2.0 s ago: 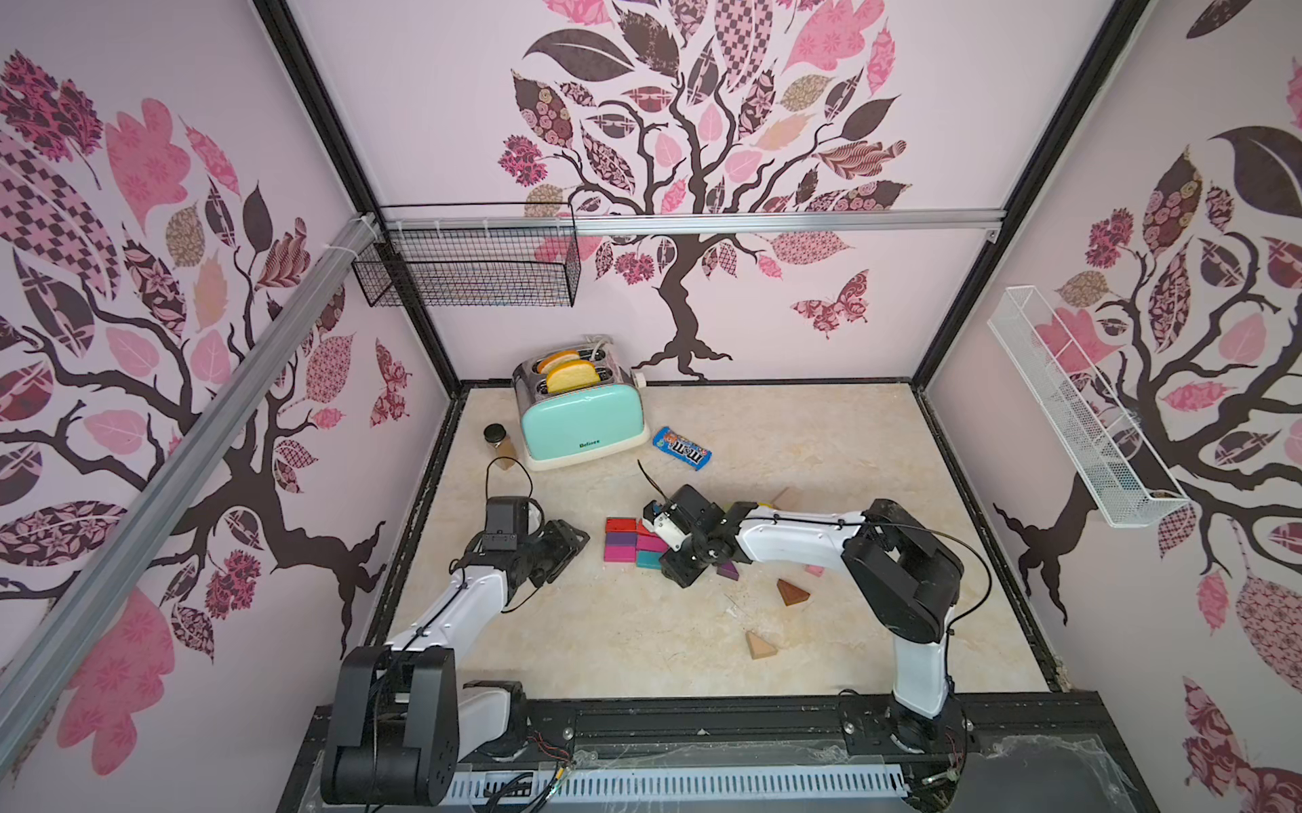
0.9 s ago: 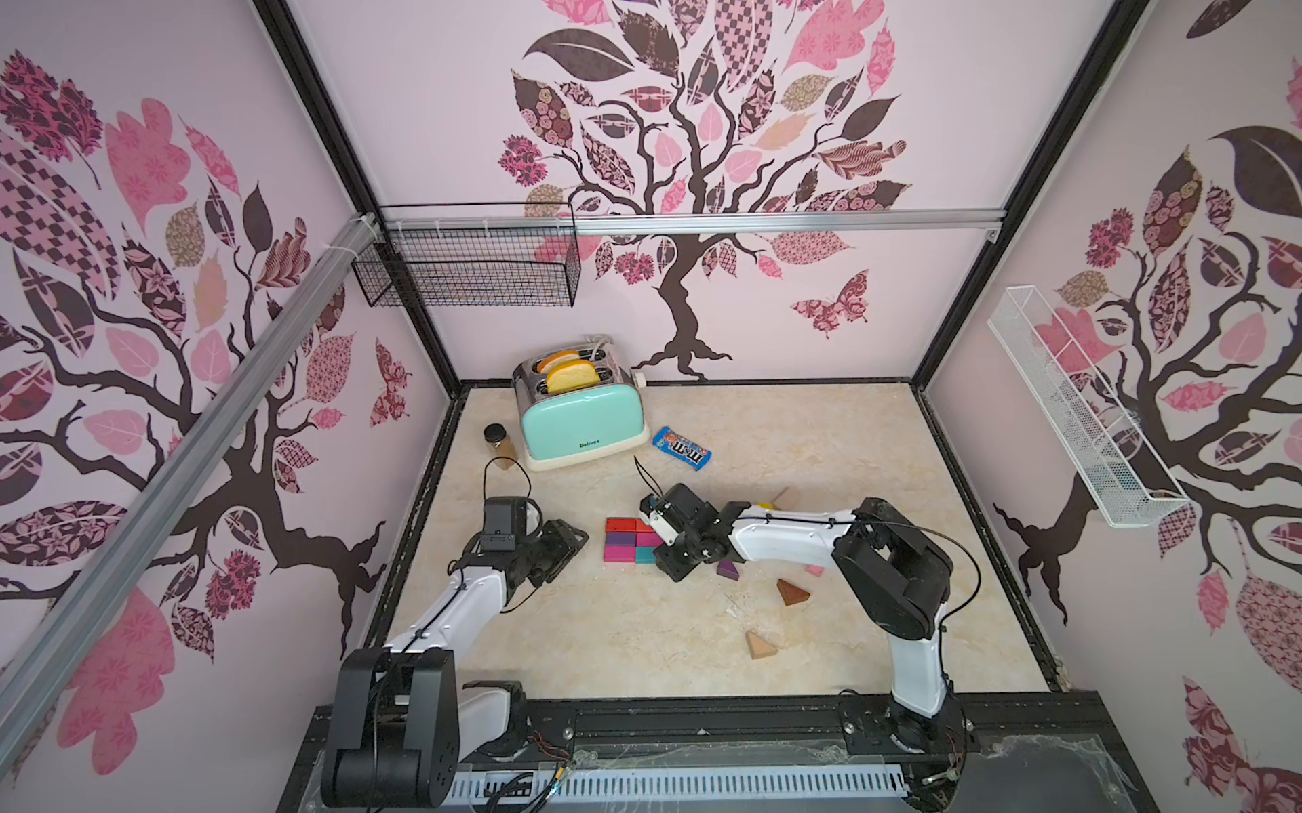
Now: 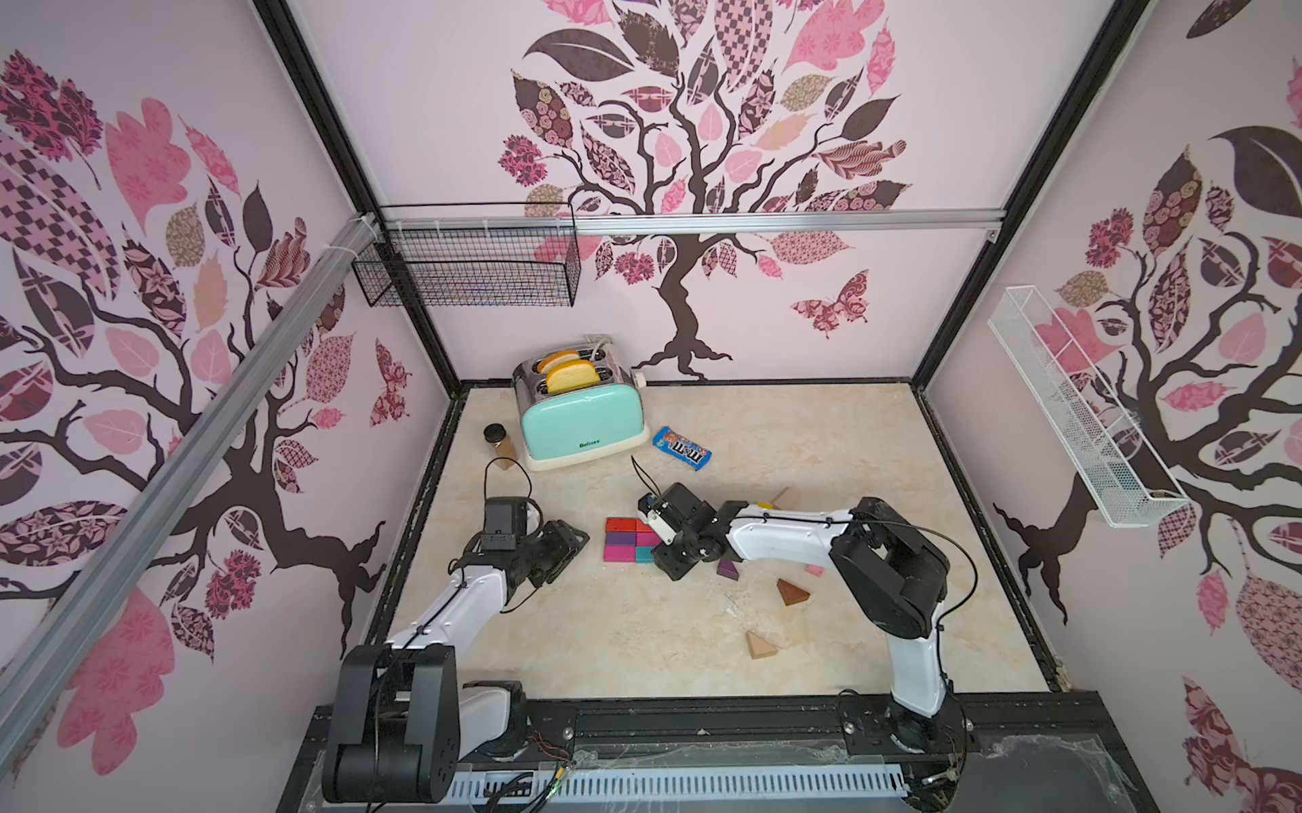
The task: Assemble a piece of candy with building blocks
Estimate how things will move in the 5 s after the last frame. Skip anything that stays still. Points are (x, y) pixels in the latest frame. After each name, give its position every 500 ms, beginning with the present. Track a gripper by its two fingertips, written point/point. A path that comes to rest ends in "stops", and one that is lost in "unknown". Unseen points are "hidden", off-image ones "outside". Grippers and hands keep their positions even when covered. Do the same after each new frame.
robot's right gripper: (658, 564)/(674, 549) (656, 565)/(671, 550) (654, 567)/(669, 551) (653, 567)/(668, 551) (659, 564)/(676, 547) (705, 531)/(725, 517) (690, 522)/(707, 508) (684, 523)/(699, 508) (680, 519)/(695, 505) stops

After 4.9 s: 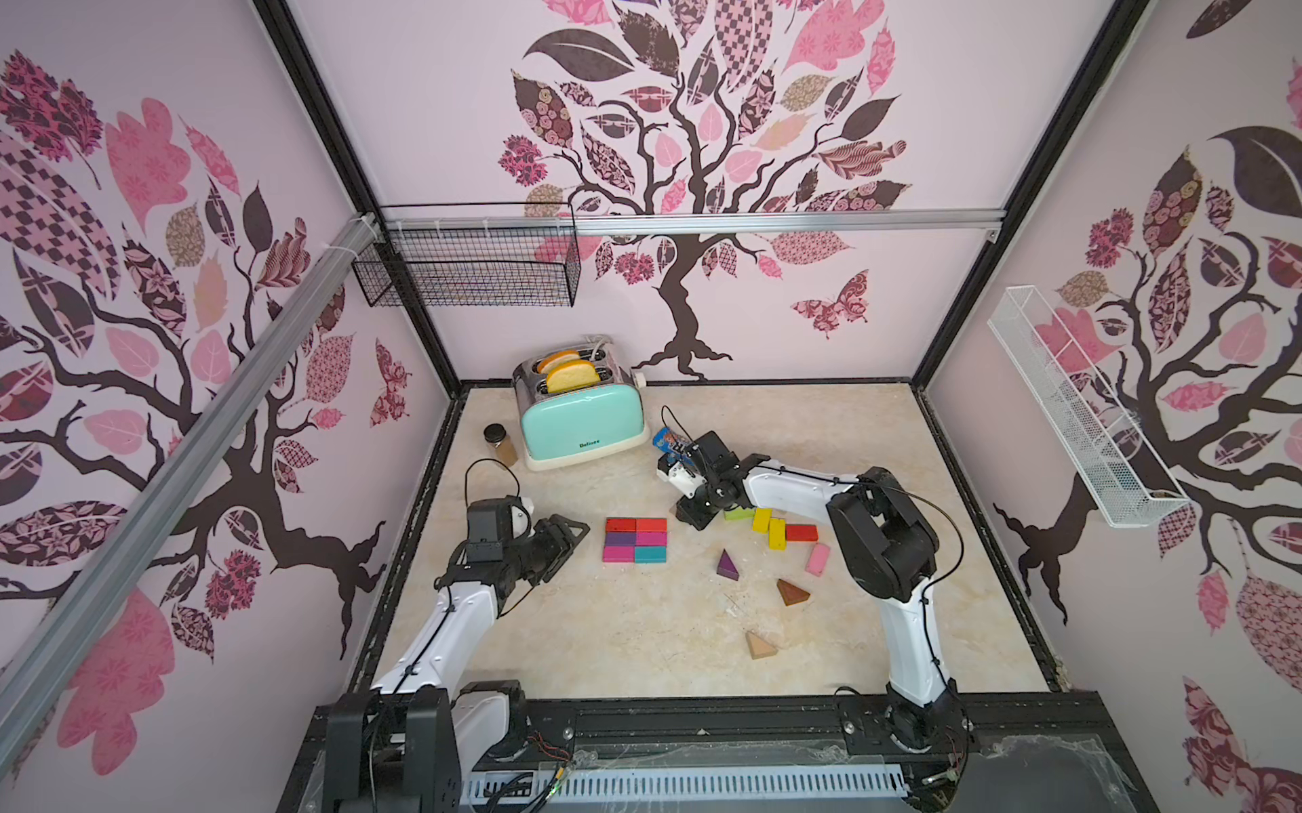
tan wooden triangular block: hidden (702, 524) (676, 583) (660, 593) (657, 593) (658, 595) (659, 598) (659, 597) (656, 597) (649, 606) (637, 619)
robot's left gripper: (573, 549)/(589, 528) (573, 542)/(592, 520) (610, 567)/(635, 550) (630, 594)/(659, 578) (643, 589)/(665, 577) (650, 592)/(666, 585) (653, 596)/(669, 590) (655, 595)/(668, 591) (651, 594)/(663, 591) (651, 604)/(665, 609) (656, 604)/(676, 615)
robot's right gripper: (679, 516)/(687, 508) (692, 518)/(703, 512) (662, 596)/(670, 590) (644, 592)/(650, 584) (644, 593)/(650, 584) (646, 597)/(652, 588) (651, 601)/(657, 590) (651, 601)/(658, 591) (661, 597)/(677, 575) (719, 562)/(744, 542) (743, 554)/(770, 538)

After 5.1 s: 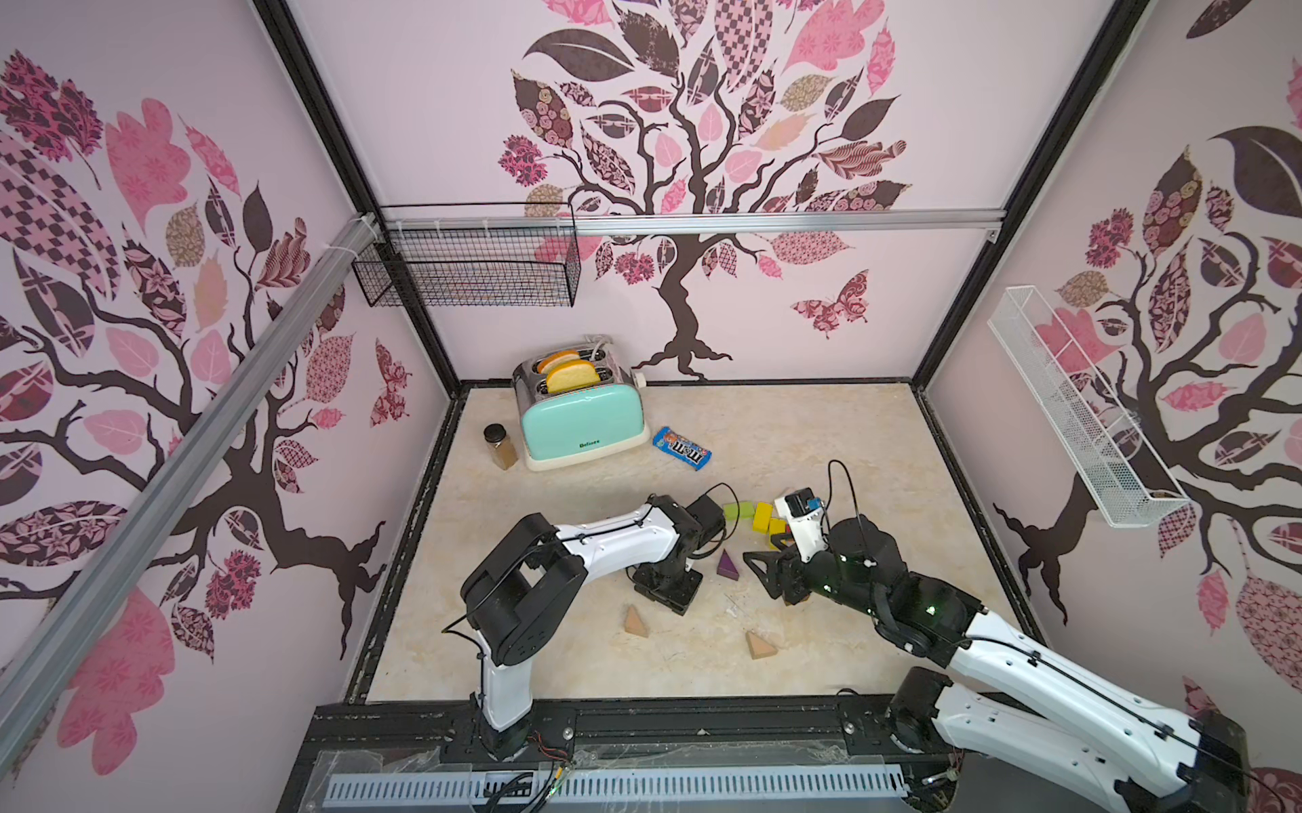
tan wooden triangular block: (635, 622) (635, 622) (637, 624) (639, 628) (651, 634) hidden hidden (667, 620) stops
robot's left gripper: (655, 598)/(679, 611) (622, 593)/(669, 621) (617, 605)/(663, 635) (630, 622)/(671, 644) (641, 628)/(683, 643) (643, 648)/(686, 660) (664, 638)/(707, 644) (640, 610)/(683, 622) (647, 608)/(690, 622) stops

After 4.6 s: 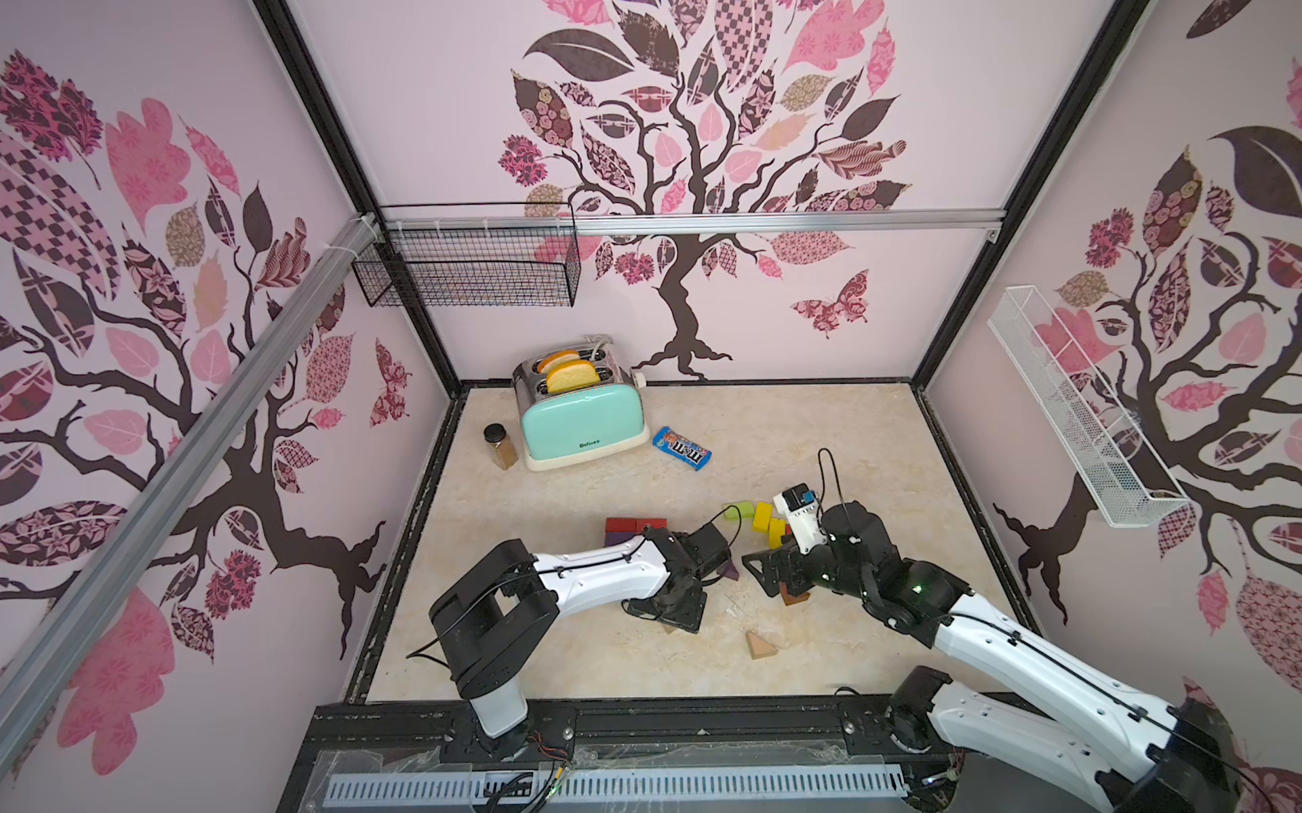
tan wooden triangular block: (667, 620) (667, 620) (665, 609) (655, 555) (644, 522) (635, 496) (635, 503) stops
robot's left gripper: (649, 609)/(688, 621) (654, 611)/(686, 620) (655, 607)/(685, 616) (642, 546)/(671, 552) (626, 493)/(653, 498) (622, 488)/(647, 493) (622, 497)/(647, 502) stops

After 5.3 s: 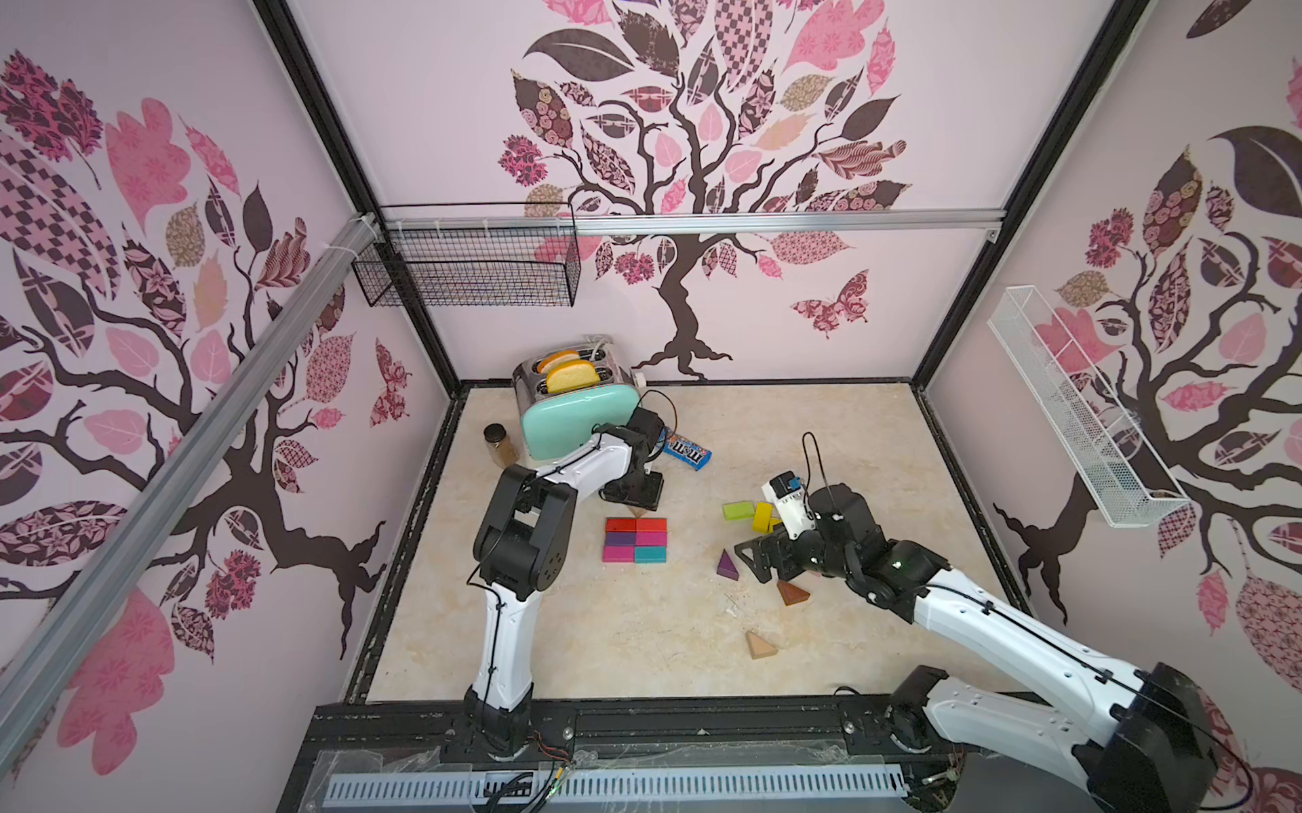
robot's left gripper: (625, 499)/(652, 504) (622, 492)/(659, 499) (612, 538)/(659, 537) (613, 552)/(658, 549) (607, 549)/(653, 545) (603, 555)/(650, 549) (602, 561)/(648, 554) (601, 563)/(646, 556) (601, 564)/(647, 557) (588, 565)/(634, 554) (551, 558)/(594, 535)
robot's right gripper: (736, 548)/(773, 529) (739, 550)/(777, 531) (731, 556)/(768, 537) (713, 574)/(746, 557) (689, 607)/(719, 591) (700, 582)/(733, 558) (706, 588)/(737, 559) (704, 588)/(730, 557) (703, 589)/(719, 567) (694, 597)/(715, 579) (650, 598)/(675, 586)

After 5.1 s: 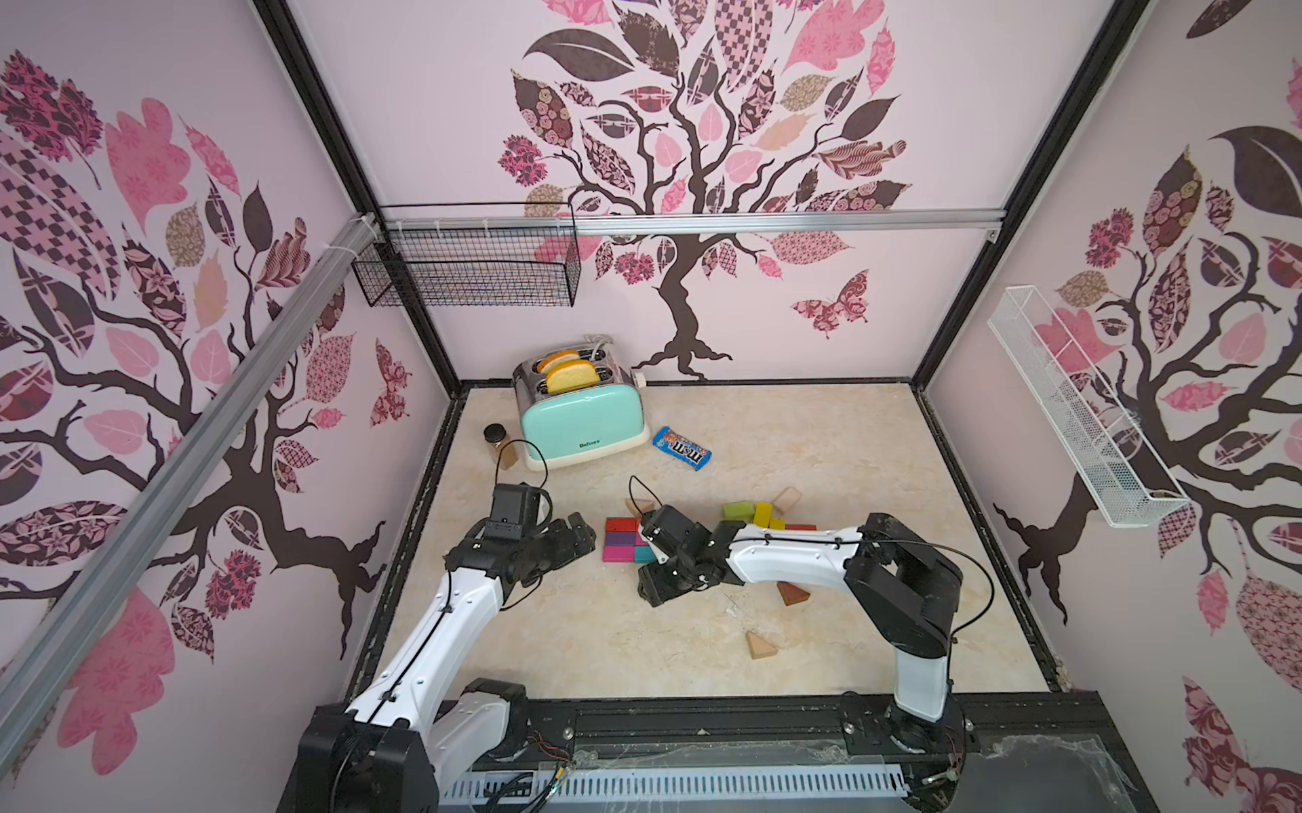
robot's left gripper: (551, 558)/(594, 535) (551, 561)/(594, 537) (550, 561)/(594, 537) (593, 587)/(638, 564) (621, 593)/(666, 571) (634, 593)/(669, 578) (638, 596)/(668, 585) (628, 600)/(662, 588) (622, 603)/(657, 590) stops
robot's right gripper: (640, 593)/(665, 582) (631, 591)/(657, 581) (630, 587)/(662, 575) (694, 589)/(730, 573) (719, 581)/(761, 562) (724, 573)/(766, 557) stops

